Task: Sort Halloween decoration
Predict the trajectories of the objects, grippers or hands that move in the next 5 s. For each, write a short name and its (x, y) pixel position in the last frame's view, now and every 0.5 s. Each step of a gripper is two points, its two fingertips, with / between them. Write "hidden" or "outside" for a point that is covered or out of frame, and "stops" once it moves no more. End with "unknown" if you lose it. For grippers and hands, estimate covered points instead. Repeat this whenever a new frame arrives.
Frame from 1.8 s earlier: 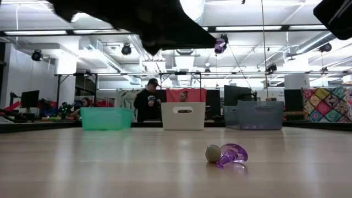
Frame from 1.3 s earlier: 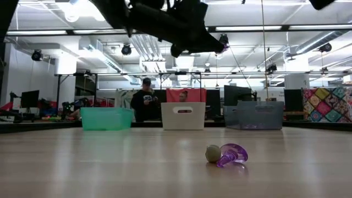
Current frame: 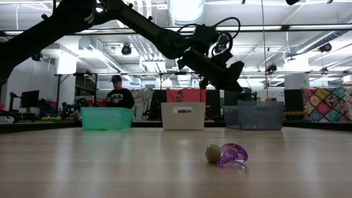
robot's left gripper: (240, 88)/(240, 88) (236, 92)/(240, 91) (231, 66)/(235, 64) (212, 37)/(215, 34) (180, 23)/(182, 18) (174, 22)/(175, 17) (174, 24)/(175, 20) (175, 29)/(176, 25) (175, 29)/(176, 25) (176, 26)/(177, 22) (177, 11)/(178, 6)
robot's right gripper: outside outside outside (293, 11)/(293, 15) (320, 73)/(320, 74) outside outside outside outside outside (254, 84)/(254, 84)

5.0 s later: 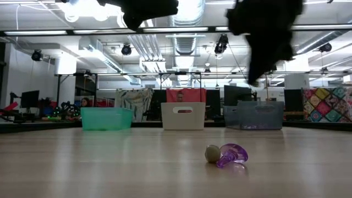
robot's left gripper: (177, 11)/(178, 6) outside outside outside (160, 4)/outside (153, 14)/(153, 6) (156, 22)/(155, 15) (161, 17)/(159, 8) (162, 10)/(161, 2) outside outside
robot's right gripper: (254, 84)/(254, 84) (183, 69)/(184, 69) (187, 103)/(187, 103) (186, 102)/(187, 102) (188, 93)/(192, 93) (201, 52)/(203, 55) (265, 39)/(260, 43) outside outside outside outside

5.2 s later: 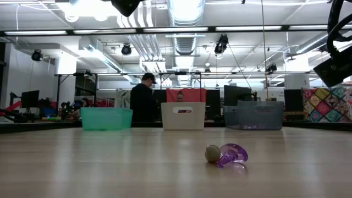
robot's right gripper: outside outside (317, 91)/(317, 92) (190, 78)/(190, 78) (148, 69)/(149, 69) (119, 87)/(119, 87) (114, 98)/(114, 98) (112, 98)/(113, 98) (116, 92)/(122, 93) (143, 71)/(146, 72) (158, 50)/(159, 51)

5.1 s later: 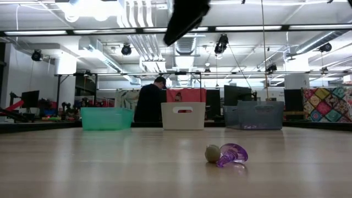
robot's left gripper: outside outside outside (174, 30)/(170, 24) (195, 80)/(192, 75) (208, 120)/(211, 124) (210, 129)/(214, 134) (209, 131)/(212, 138) (211, 153)/(215, 163) (213, 149)/(217, 158) (219, 144)/(225, 151)
robot's right gripper: (167, 43)/(167, 45) (230, 34)/(226, 38) (280, 53)/(273, 57) (307, 37)/(298, 44) outside outside outside outside outside outside outside

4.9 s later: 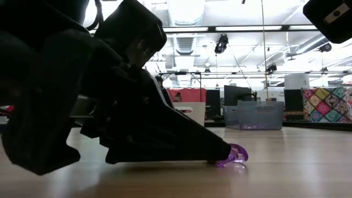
small beige ball: (213, 153) (213, 155) (217, 129) (209, 103) (194, 79) (181, 73) (176, 89) (177, 93) (177, 96) hidden hidden
robot's left gripper: (219, 143)/(225, 150) (219, 146)/(223, 152) (222, 137)/(223, 138) (218, 72)/(219, 70) (195, 38)/(196, 37) (184, 74)/(186, 74) (172, 87)/(173, 87) (174, 89)/(175, 89) (176, 95)/(177, 95) (175, 95)/(179, 94) (181, 74)/(184, 72)
robot's right gripper: outside outside outside outside/(338, 5) (290, 8)/(282, 19) (269, 3)/(263, 12) (233, 28)/(232, 32) (224, 38)/(224, 42) (225, 39)/(224, 42) (225, 39)/(224, 42) (218, 27)/(218, 31)

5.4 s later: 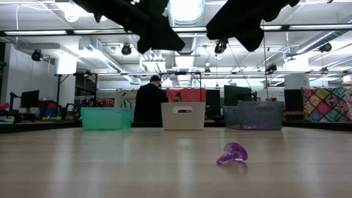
purple translucent toy ring: (233, 153) (233, 153) (233, 153) (233, 153) (233, 153) (234, 154) (239, 154) (229, 112) (214, 71) hidden hidden
robot's left gripper: (181, 50)/(183, 47) (166, 22)/(167, 18) (143, 11)/(143, 7) (142, 11)/(143, 7) (143, 13)/(144, 8) (145, 16)/(145, 11) (148, 19)/(149, 15) (148, 17)/(150, 13) (149, 10)/(150, 6) (149, 10)/(150, 6) (148, 14)/(149, 10)
robot's right gripper: (210, 31)/(210, 36) (208, 38)/(209, 44) (227, 59)/(229, 63) (251, 79)/(254, 84) (243, 114)/(250, 120) (225, 144)/(233, 147) (227, 145)/(227, 145) (222, 112)/(222, 112) (204, 59)/(204, 59) (222, 77)/(222, 77) (239, 104)/(239, 104)

